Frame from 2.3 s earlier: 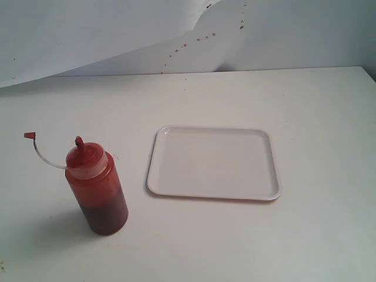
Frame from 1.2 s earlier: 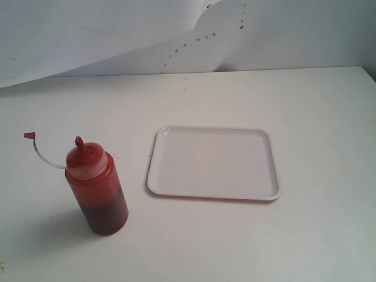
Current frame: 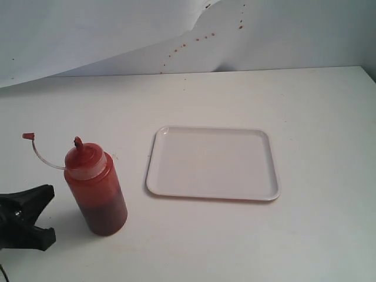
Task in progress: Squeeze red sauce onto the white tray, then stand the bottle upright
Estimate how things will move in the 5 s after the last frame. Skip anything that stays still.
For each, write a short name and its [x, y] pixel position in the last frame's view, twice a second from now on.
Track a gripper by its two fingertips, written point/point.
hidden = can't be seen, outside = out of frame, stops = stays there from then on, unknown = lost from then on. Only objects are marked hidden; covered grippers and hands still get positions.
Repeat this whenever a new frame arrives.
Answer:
red sauce squeeze bottle: [96, 189] [96, 189] [96, 189] [96, 189] [96, 189] [96, 189] [96, 189] [96, 189] [96, 189] [100, 183] [103, 178]
robot's left gripper: [52, 187]/[52, 187] [78, 228]/[80, 229] [70, 207]/[105, 248] [79, 210]/[110, 257] [72, 209]/[106, 249] [79, 219]/[109, 269] [73, 217]/[105, 264] [66, 212]/[103, 248] [78, 204]/[111, 235] [97, 186]/[125, 218] [108, 180]/[133, 211]

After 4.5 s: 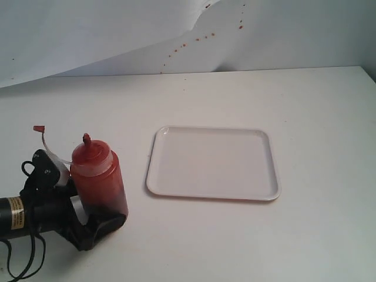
red sauce squeeze bottle: [100, 183] [103, 178] [105, 173] [105, 174] [102, 167] [107, 111] [126, 82] [149, 82] [174, 92] [193, 89] [196, 79]
robot's left gripper: [97, 186]/[125, 218] [108, 180]/[133, 211] [112, 187]/[130, 210] [113, 188]/[130, 210] [110, 180]/[127, 204] [97, 121]/[119, 143] [123, 63]/[142, 95] [126, 62]/[129, 100] [173, 51]/[164, 85] [188, 32]/[175, 61] [191, 26]/[175, 51]
robot's right gripper: outside outside outside outside outside outside outside [231, 7]/[243, 27] [198, 51]/[212, 60] [196, 68]/[208, 69] [171, 96]/[181, 87]

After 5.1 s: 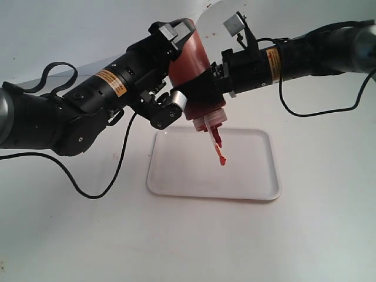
robot's right gripper: [171, 96]/[181, 86] [172, 100]/[180, 82] [174, 85]/[183, 69] [175, 83]/[185, 68] [175, 82]/[185, 70] [173, 81]/[187, 64] [174, 78]/[185, 67] [174, 77]/[185, 67] [173, 78]/[186, 67] [191, 72]/[204, 61] [192, 72]/[203, 65]

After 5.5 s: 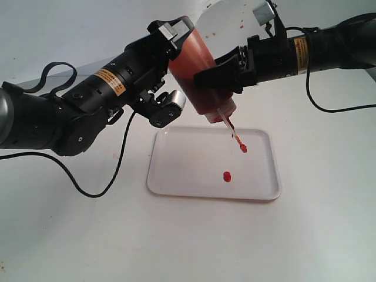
red sauce squeeze bottle: [200, 72] [200, 72] [198, 73] [195, 69] [188, 74] [154, 66] [114, 115] [78, 144] [80, 158] [80, 170] [81, 183]
robot's left gripper: [191, 22]/[174, 46] [191, 22]/[174, 46] [189, 22]/[172, 46] [185, 21]/[169, 46] [171, 25]/[160, 54] [120, 46]/[140, 79] [99, 137]/[132, 149] [70, 172]/[103, 189] [84, 182]/[114, 203] [86, 193]/[116, 214] [87, 205]/[116, 229]
robot's right gripper: [194, 82]/[201, 71] [194, 82]/[201, 71] [194, 81]/[201, 72] [192, 85]/[206, 71] [229, 43]/[245, 28] [263, 28]/[280, 16] [218, 64]/[230, 51] [170, 127]/[177, 103] [113, 196]/[114, 150] [61, 212]/[66, 163] [67, 221]/[70, 180]

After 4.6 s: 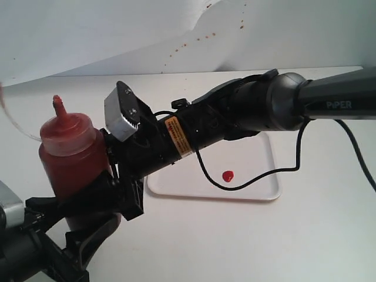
red sauce squeeze bottle: [79, 172] [81, 186] [95, 195] [96, 206] [96, 210] [96, 206] [96, 203] stops
robot's left gripper: [87, 196]/[117, 218] [87, 208]/[116, 232] [78, 205]/[121, 241] [80, 195]/[124, 231] [80, 192]/[123, 231] [80, 179]/[125, 219] [58, 173]/[109, 207] [68, 178]/[116, 218] [69, 179]/[116, 222] outside/[60, 202] outside
robot's right gripper: [59, 210]/[64, 171] [69, 222]/[71, 182] [93, 230]/[94, 193] [86, 240]/[86, 202] [83, 244]/[84, 206] [78, 231]/[81, 173] [39, 209]/[42, 134] [93, 82]/[114, 40] [225, 49]/[225, 49] [295, 78]/[295, 78] [310, 92]/[310, 92]

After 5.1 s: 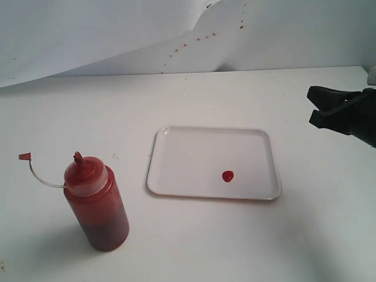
robot's right gripper: [311, 91]/[311, 91] [311, 90]/[311, 90] [311, 90]/[311, 90] [311, 90]/[311, 90] [311, 90]/[311, 90] [313, 89]/[313, 89] [313, 89]/[313, 89] [313, 89]/[313, 89] [313, 89]/[313, 89] [313, 89]/[313, 89] [359, 12]/[359, 12]

